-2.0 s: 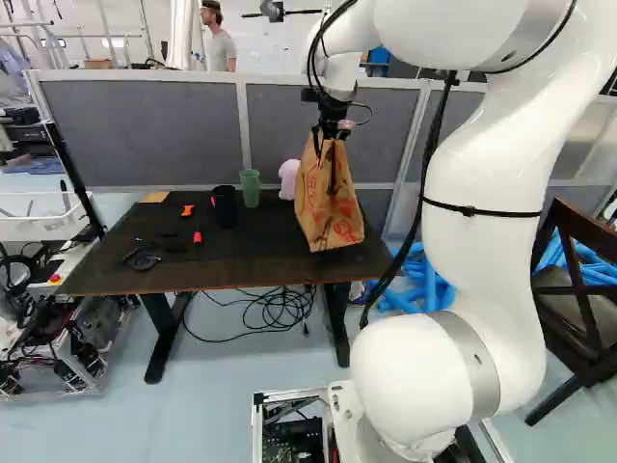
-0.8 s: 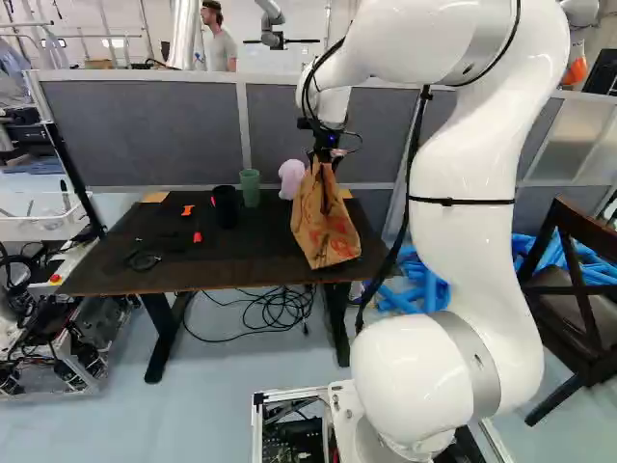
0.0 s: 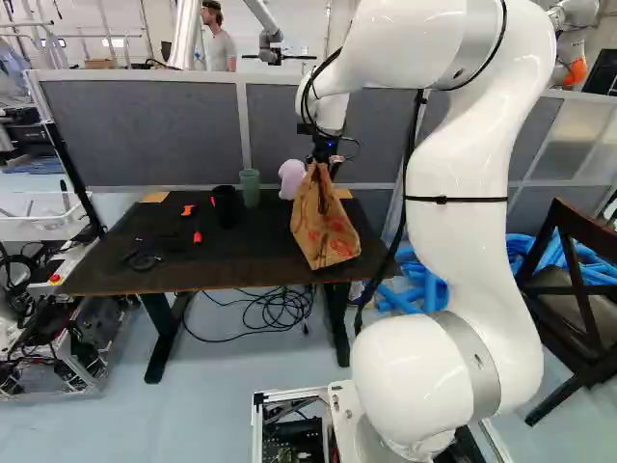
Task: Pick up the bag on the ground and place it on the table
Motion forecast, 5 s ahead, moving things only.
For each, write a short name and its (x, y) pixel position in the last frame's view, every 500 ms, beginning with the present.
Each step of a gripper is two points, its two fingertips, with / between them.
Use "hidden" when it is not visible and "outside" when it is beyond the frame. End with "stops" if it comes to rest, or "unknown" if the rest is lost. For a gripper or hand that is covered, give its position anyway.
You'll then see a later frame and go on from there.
brown paper bag: (324, 219) (325, 220) (326, 219) (330, 217) (331, 216) (330, 216) (330, 216) (330, 216) (331, 216) (326, 206) (320, 194)
robot's right gripper: (317, 199)/(318, 199) (304, 196)/(331, 197) (300, 192)/(336, 193) (300, 183)/(337, 184) (301, 173)/(338, 175) (302, 167)/(341, 168) (305, 164)/(347, 166) (307, 161)/(353, 163) stops

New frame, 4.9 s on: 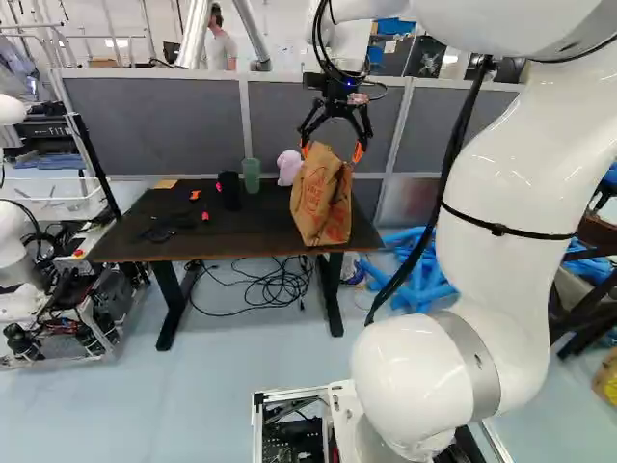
brown paper bag: (321, 196) (318, 189) (314, 181) stops
robot's right gripper: (308, 161)/(353, 163) (308, 161)/(353, 163) (308, 161)/(353, 163) (308, 161)/(353, 163) (308, 162)/(353, 164) (307, 167)/(352, 168) (308, 173)/(350, 174) (308, 180)/(349, 181) (310, 187)/(349, 188) (312, 194)/(350, 194) (314, 199)/(353, 198)

